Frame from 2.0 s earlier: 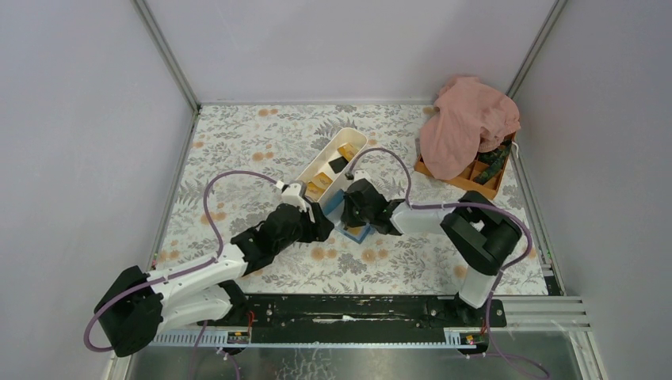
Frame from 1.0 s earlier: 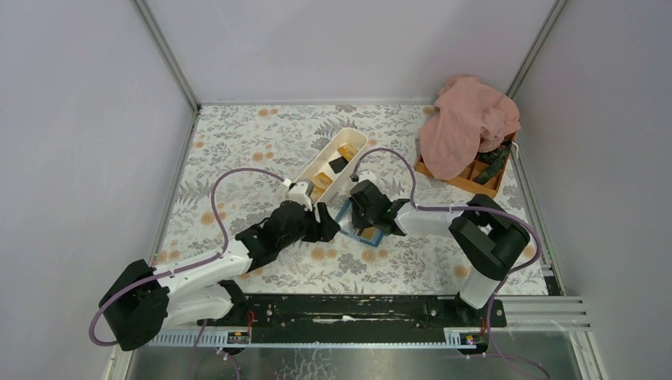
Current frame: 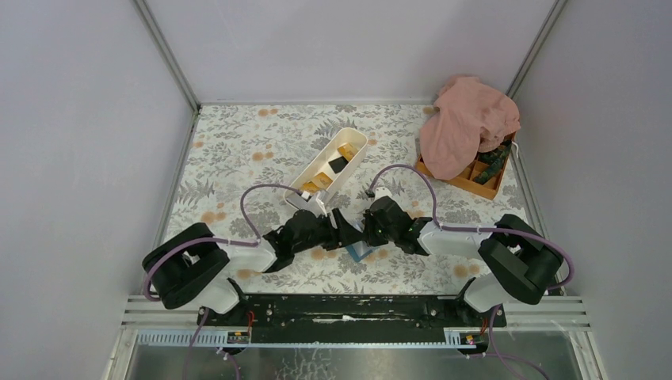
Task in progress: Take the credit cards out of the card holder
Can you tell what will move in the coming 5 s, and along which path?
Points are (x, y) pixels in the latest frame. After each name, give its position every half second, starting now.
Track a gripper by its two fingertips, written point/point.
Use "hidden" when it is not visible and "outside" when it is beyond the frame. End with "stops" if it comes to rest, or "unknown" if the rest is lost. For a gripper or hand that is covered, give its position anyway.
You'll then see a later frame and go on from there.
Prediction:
robot's left gripper: (355, 238)/(365, 235) (351, 246)/(359, 239) (344, 230)/(351, 224) (343, 241)/(351, 234) (351, 216)/(358, 210) (360, 221)/(368, 215) (346, 231)/(353, 222) (355, 227)/(362, 218) (356, 226)/(362, 218) (363, 228)/(369, 221) (358, 238)/(368, 231)
robot's right gripper: (363, 236)/(363, 236) (363, 227)/(364, 227) (366, 241)/(366, 241) (359, 241)/(359, 241) (354, 240)/(354, 240) (354, 241)/(354, 241) (354, 242)/(354, 242) (355, 244)/(355, 244) (373, 239)/(375, 239) (386, 236)/(389, 236) (385, 237)/(388, 237)

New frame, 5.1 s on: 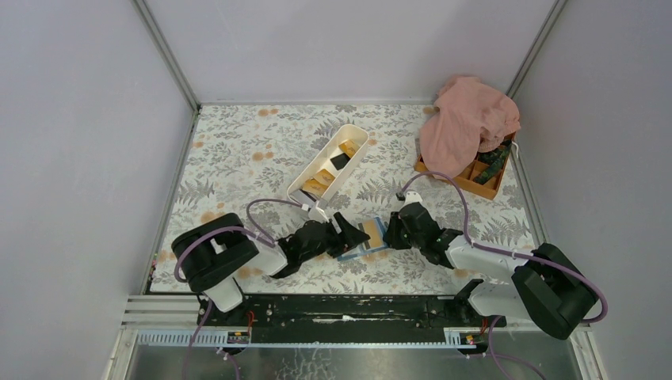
gold card with black stripe: (372, 234) (372, 233) (371, 233) (371, 232) (371, 230) (371, 228) (370, 227) (369, 227) (366, 228) (361, 230) (357, 233)
robot's left gripper: (358, 243)/(368, 235) (363, 241)/(374, 234) (363, 240)/(374, 234) (363, 239)/(375, 233) (365, 236)/(376, 230) (366, 233)/(375, 227) (370, 231)/(379, 225) (372, 232)/(381, 226) (368, 234)/(376, 227) (361, 238)/(369, 232) (353, 241)/(360, 236)

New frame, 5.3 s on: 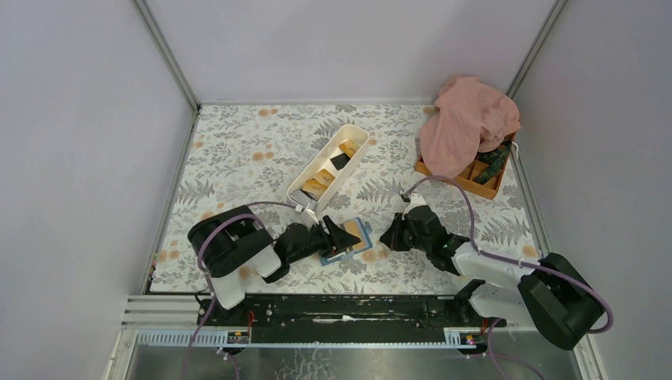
gold card with black stripe: (354, 235) (354, 235) (352, 235) (348, 236) (344, 237) (341, 238) (341, 238) (340, 237) (338, 239) (336, 245) (326, 250)
robot's left gripper: (354, 242)/(359, 237) (354, 242)/(359, 238) (354, 242)/(358, 238) (350, 243)/(354, 239) (344, 247)/(348, 243) (339, 252)/(342, 250) (339, 248)/(341, 247) (340, 247)/(340, 247) (338, 248)/(338, 248) (339, 255)/(339, 255) (322, 270)/(322, 270)
robot's right gripper: (381, 238)/(381, 238) (368, 239)/(368, 239) (365, 238)/(365, 238) (362, 236)/(362, 236) stops

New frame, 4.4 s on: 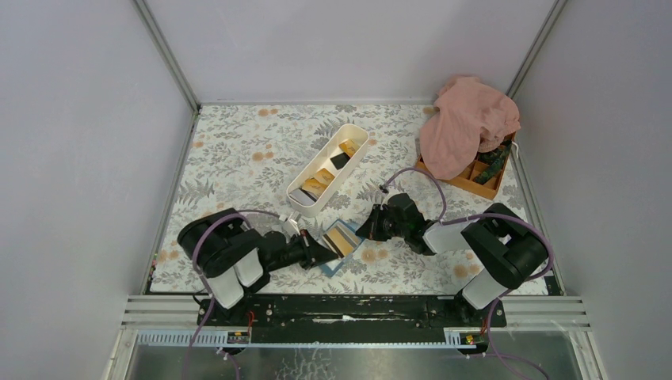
gold card with black stripe: (338, 244) (326, 251) (332, 246) (344, 241) (347, 240) (348, 239) (347, 241) (348, 241) (350, 242) (344, 202) (337, 166)
robot's left gripper: (339, 254)/(339, 254) (323, 266)/(323, 266) (330, 261)/(330, 261) (341, 256)/(341, 256) (345, 256)/(345, 256) (345, 255)/(345, 255) (344, 256)/(344, 256) (346, 258)/(346, 258) (347, 257)/(347, 257) (341, 248)/(347, 257) (315, 239)/(327, 243)
robot's right gripper: (358, 232)/(358, 232) (359, 232)/(359, 232) (364, 236)/(365, 236) (357, 234)/(363, 230) (357, 237)/(360, 233) (360, 239)/(364, 234) (361, 236)/(365, 232) (358, 240)/(361, 235) (357, 242)/(357, 240) (357, 228)/(357, 228) (339, 163)/(339, 163)

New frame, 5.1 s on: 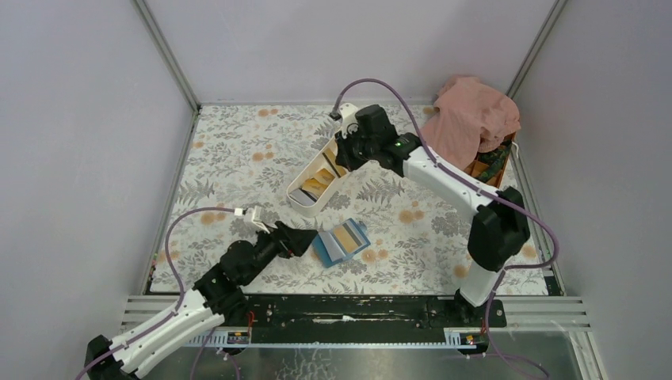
gold card with black stripe: (335, 161) (324, 173) (314, 185) (309, 192) stops
robot's left gripper: (303, 231)/(317, 232) (276, 234)/(294, 226) (271, 233)/(287, 225) (271, 234)/(288, 227) (272, 236)/(290, 229) (307, 234)/(312, 234) (341, 233)/(341, 233) (340, 254)/(340, 254) (324, 250)/(324, 250) (321, 255)/(321, 255) (321, 255)/(321, 255)
robot's right gripper: (337, 162)/(337, 162) (312, 175)/(312, 175) (309, 187)/(309, 187) (310, 189)/(310, 189) (306, 202)/(311, 194) (358, 195)/(362, 192) (372, 221)/(372, 221) (367, 241)/(367, 241) (362, 238)/(363, 237) (356, 241)/(361, 239) (352, 242)/(356, 240)

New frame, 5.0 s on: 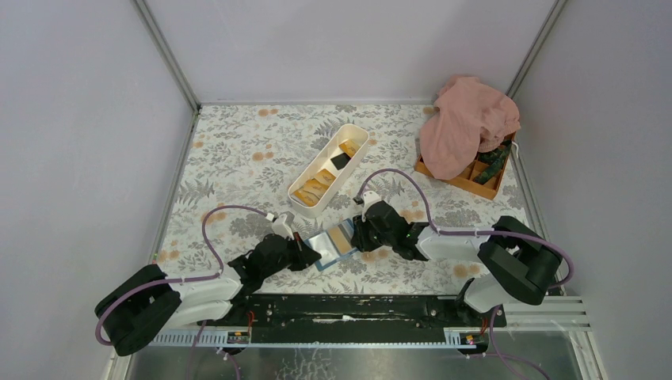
robot's left gripper: (321, 255)/(321, 255) (324, 255)/(324, 255) (326, 254)/(326, 254) (328, 254)/(328, 254) (314, 245)/(314, 245) (303, 251)/(310, 249) (323, 245)/(329, 244) (334, 247)/(340, 246) (328, 245)/(339, 241) stops
robot's right gripper: (352, 242)/(356, 240) (346, 244)/(350, 242) (341, 246)/(345, 243) (333, 249)/(337, 246) (325, 254)/(328, 251) (331, 243)/(334, 240) (359, 228)/(359, 228) (357, 233)/(357, 233) (352, 251)/(352, 251) stops

